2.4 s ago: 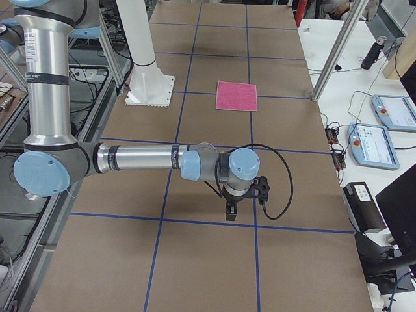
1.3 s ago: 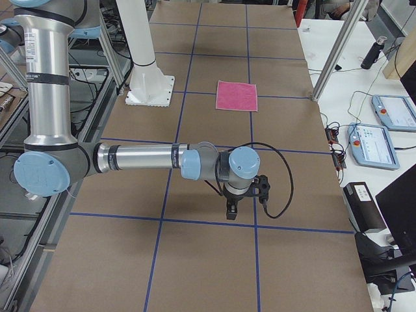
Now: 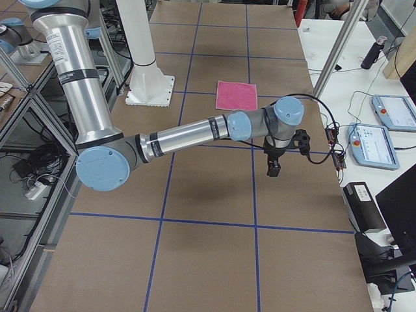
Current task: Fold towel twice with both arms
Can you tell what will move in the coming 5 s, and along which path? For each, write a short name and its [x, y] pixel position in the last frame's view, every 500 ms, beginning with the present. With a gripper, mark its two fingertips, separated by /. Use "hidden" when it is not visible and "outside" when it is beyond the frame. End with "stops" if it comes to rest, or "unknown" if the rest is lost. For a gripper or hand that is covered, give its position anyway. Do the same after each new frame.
robot's left gripper: outside [252, 14]/[251, 19] [240, 39]/[243, 43] [226, 61]/[231, 65] [221, 73]/[225, 78] [220, 77]/[224, 81] [219, 78]/[223, 83] [219, 81]/[222, 85] [219, 84]/[220, 84] [221, 83]/[221, 83] [228, 81]/[228, 81]
robot's right gripper: [266, 154]/[269, 174] [271, 136]/[275, 154] [265, 134]/[268, 151] [263, 125]/[265, 141] [261, 118]/[262, 135] [261, 117]/[262, 133] [261, 116]/[262, 133] [261, 116]/[262, 133] [261, 117]/[262, 133] [260, 116]/[261, 132] [254, 108]/[255, 124]

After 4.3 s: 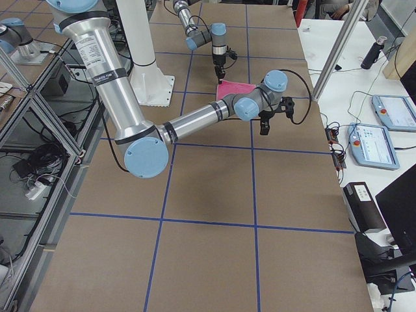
robot's left gripper: [220, 83]/[220, 83] [224, 82]/[224, 82] [231, 80]/[231, 80] stops
robot's right gripper: [261, 116]/[262, 133] [257, 112]/[258, 128] [251, 104]/[251, 120] [244, 99]/[243, 114] [236, 95]/[233, 109] [233, 94]/[226, 106] [229, 98]/[219, 108] [226, 96]/[216, 105] [224, 97]/[215, 105] [225, 100]/[217, 105] [222, 101]/[220, 103]

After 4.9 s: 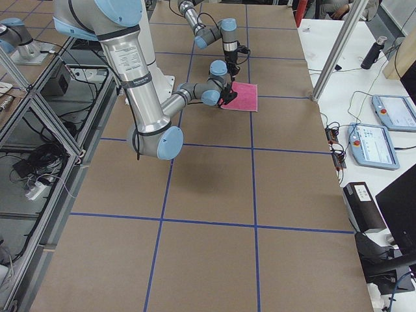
pink and grey towel: [239, 96] [239, 96] [240, 95] [241, 95] [244, 95] [246, 95] [247, 96] stops
robot's left gripper: [233, 80]/[233, 80] [233, 80]/[233, 80] [231, 79]/[231, 79] [233, 77]/[233, 77] [239, 76]/[239, 76] [246, 77]/[246, 77] [251, 76]/[251, 77] [256, 79]/[256, 79] stops
robot's right gripper: [223, 100]/[218, 104] [221, 102]/[221, 102] [222, 99]/[222, 99] [229, 98]/[229, 98] [236, 96]/[236, 96] [241, 99]/[241, 99] [246, 101]/[246, 101] [250, 101]/[250, 101] stops

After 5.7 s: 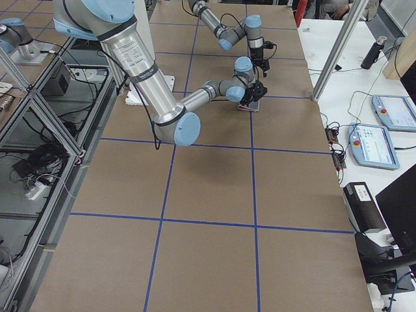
pink and grey towel: [250, 97] [250, 97] [250, 97] [250, 97] [250, 97] [250, 97] [249, 97] [245, 99] [234, 95] [222, 91] [216, 89]
robot's left gripper: [254, 74]/[264, 76] [260, 60]/[270, 63] [260, 48]/[269, 50] stops
robot's right gripper: [259, 95]/[248, 105] [255, 97]/[246, 107] [248, 98]/[240, 108] [243, 100]/[236, 109] [243, 102]/[238, 108] [243, 104]/[240, 107] [242, 104]/[242, 104] [236, 101]/[236, 101] [218, 92]/[218, 92] [205, 78]/[205, 78] [206, 74]/[205, 75]

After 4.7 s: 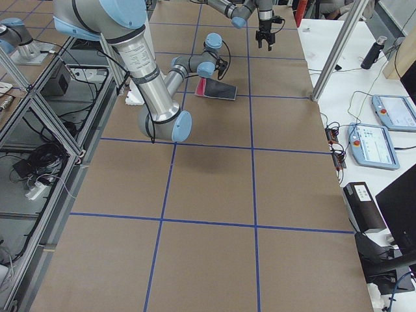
robot's left gripper: [260, 48]/[268, 50] [259, 48]/[268, 51] [253, 54]/[263, 56] [229, 74]/[239, 76] [217, 82]/[225, 86] [217, 84]/[224, 88] [218, 85]/[225, 89] [220, 84]/[227, 88] [223, 81]/[230, 85] [218, 76]/[225, 79] [209, 79]/[215, 82]
robot's right gripper: [205, 76]/[205, 76] [210, 69]/[207, 74] [235, 66]/[228, 79] [254, 88]/[249, 102] [257, 93]/[252, 107] stops

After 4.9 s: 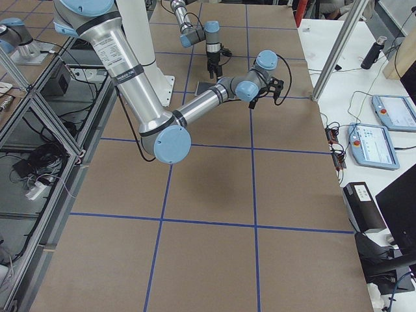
robot's left gripper: [212, 78]/[218, 82] [203, 78]/[209, 82] [200, 79]/[205, 83] [200, 80]/[205, 84] [200, 81]/[204, 84] [200, 81]/[204, 84] [198, 82]/[202, 85] [199, 84]/[200, 85] [199, 84]/[200, 84] [200, 83]/[200, 84] [207, 81]/[207, 81]

